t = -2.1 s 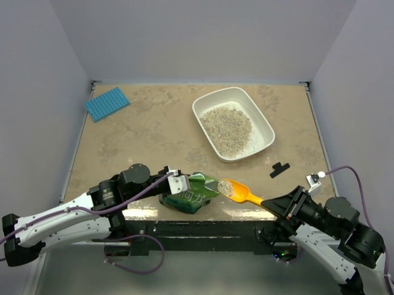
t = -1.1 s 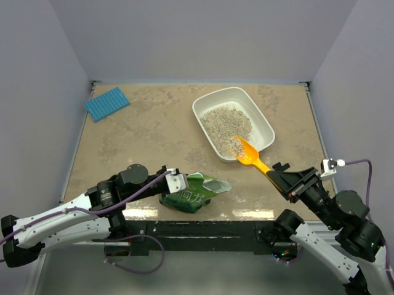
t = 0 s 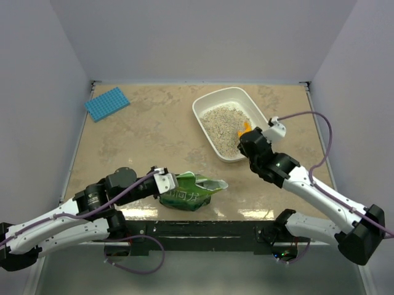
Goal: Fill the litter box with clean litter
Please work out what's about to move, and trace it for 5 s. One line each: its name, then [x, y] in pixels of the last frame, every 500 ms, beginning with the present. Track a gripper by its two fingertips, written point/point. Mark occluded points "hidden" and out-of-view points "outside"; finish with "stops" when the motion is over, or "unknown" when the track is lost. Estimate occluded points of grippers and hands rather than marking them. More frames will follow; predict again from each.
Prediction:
yellow plastic scoop: [245, 133] [244, 129] [244, 125] [237, 130] [229, 156] [225, 172] [216, 173] [207, 174] [198, 178] [193, 187] [200, 195]
green litter bag: [190, 192] [191, 187] [191, 183] [187, 177] [186, 178] [185, 181] [185, 182] [185, 183] [183, 184] [185, 188] [189, 189]
robot's left gripper: [180, 175]/[180, 175] [180, 165]/[180, 165] [182, 161]/[182, 161] [175, 152]/[175, 152] [180, 157]/[180, 157] [182, 160]/[182, 160] [185, 164]/[185, 164] [182, 162]/[182, 162] [183, 165]/[183, 165] [187, 174]/[187, 174] [190, 176]/[190, 176]
robot's right gripper: [244, 139]/[248, 142] [241, 126]/[246, 126] [246, 131]/[251, 130] [249, 125]/[254, 124] [245, 162]/[249, 159] [240, 172]/[244, 170] [224, 172]/[228, 171] [211, 170]/[214, 169] [196, 179]/[199, 179] [201, 193]/[203, 193] [212, 201]/[213, 201]

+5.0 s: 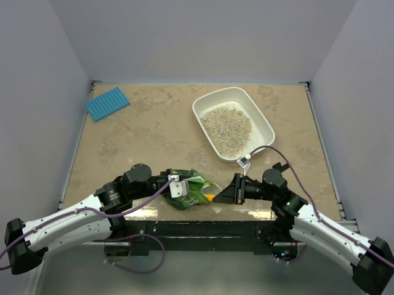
yellow plastic scoop: [200, 195] [210, 194] [221, 194] [227, 196] [232, 199] [237, 197] [243, 182] [255, 157] [253, 145] [244, 126] [242, 117]
robot's right gripper: [213, 201]/[214, 201] [223, 201]/[224, 202] [235, 201]/[236, 203] [242, 204]/[243, 206] [248, 208]/[250, 209] [255, 210]/[256, 211] [259, 201]/[260, 202] [264, 169]/[265, 171] [252, 157]/[255, 160] [239, 127]/[244, 128] [234, 126]/[239, 126]

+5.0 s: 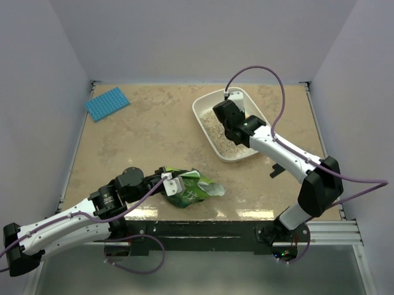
yellow plastic scoop: [243, 117] hidden [297, 146] [292, 157] [291, 154] [291, 150] stops
green litter bag: [191, 188] [191, 188] [191, 187] [191, 187] [188, 183] [184, 176] [180, 170] stops
robot's left gripper: [186, 171]/[186, 171] [186, 171]/[186, 171] [185, 170]/[185, 170] [185, 170]/[185, 170] [181, 160]/[181, 160] [174, 153]/[174, 153] [167, 147]/[167, 147] [165, 151]/[165, 151] stops
robot's right gripper: [235, 127]/[240, 126] [286, 128]/[291, 130] [284, 145]/[289, 147] [279, 141]/[291, 147] [265, 126]/[280, 129] [228, 152]/[239, 144] [214, 170]/[220, 151] [210, 168]/[214, 147] [202, 166]/[203, 143] [200, 168]/[198, 148] [197, 159]/[196, 157]

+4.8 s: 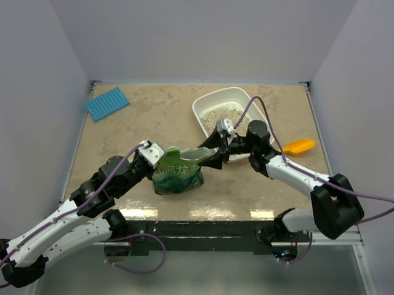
green litter bag: [179, 171] [181, 172] [196, 173] [203, 173] [203, 173] [203, 173] [204, 176] stops
robot's left gripper: [163, 152]/[163, 152] [164, 153]/[164, 153] [184, 148]/[184, 148] [174, 150]/[182, 162] [163, 155]/[176, 167] [160, 143]/[173, 151] [173, 146]/[178, 156] [168, 156]/[172, 169] [173, 155]/[175, 167] [186, 155]/[186, 165] [188, 157]/[188, 157]
robot's right gripper: [198, 163]/[197, 149] [199, 159]/[199, 159] [218, 155]/[218, 155] [222, 159]/[222, 159] [224, 162]/[224, 162] [225, 166]/[225, 166] stops

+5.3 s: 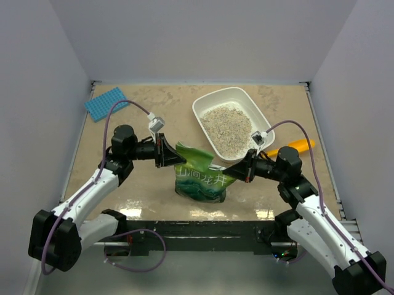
green litter bag: [202, 176] [200, 186] [198, 189] [197, 191] [197, 190] [197, 189] [197, 189] [197, 191] [200, 192] [206, 192] [212, 198]
robot's left gripper: [186, 159]/[186, 159] [181, 179]/[181, 179] [175, 189]/[175, 189] [175, 191]/[175, 191] [176, 188]/[176, 188] [176, 188]/[176, 188] [176, 188]/[176, 188] [176, 190]/[176, 190] [169, 158]/[171, 160] [179, 174]/[180, 181] [185, 172]/[185, 188]
robot's right gripper: [223, 171]/[223, 171] [225, 188]/[225, 188] [228, 186]/[229, 187] [225, 161]/[231, 153] [184, 209]/[188, 194] [190, 199]/[196, 184] [193, 203]/[197, 189] [194, 199]/[194, 199] [193, 201]/[193, 201] [207, 193]/[207, 193] [211, 199]/[211, 199]

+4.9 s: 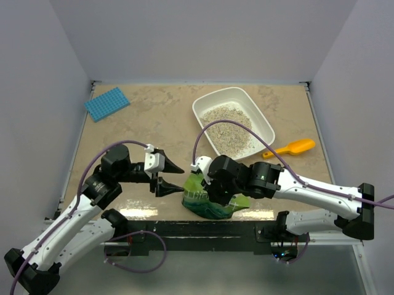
green litter bag: [212, 198] [214, 199] [216, 200] [219, 200] [213, 199] [202, 196] [197, 195] [195, 185] [191, 162] [192, 179] [192, 178]
robot's left gripper: [184, 172]/[184, 188] [197, 180]/[194, 197] [206, 188]/[201, 205] [211, 192]/[210, 196] [204, 194]/[204, 194] [191, 189]/[191, 189] [186, 189]/[186, 189] [186, 185]/[186, 185] [183, 157]/[183, 157] [181, 169]/[181, 169] [181, 165]/[181, 165]
robot's right gripper: [211, 199]/[211, 199] [212, 200]/[212, 200] [214, 201]/[214, 201] [219, 201]/[219, 201] [213, 202]/[216, 198] [207, 199]/[209, 196] [209, 201]/[211, 198] [211, 193]/[211, 193] [209, 164]/[209, 164] [206, 173]/[207, 173] [238, 142]/[256, 143]

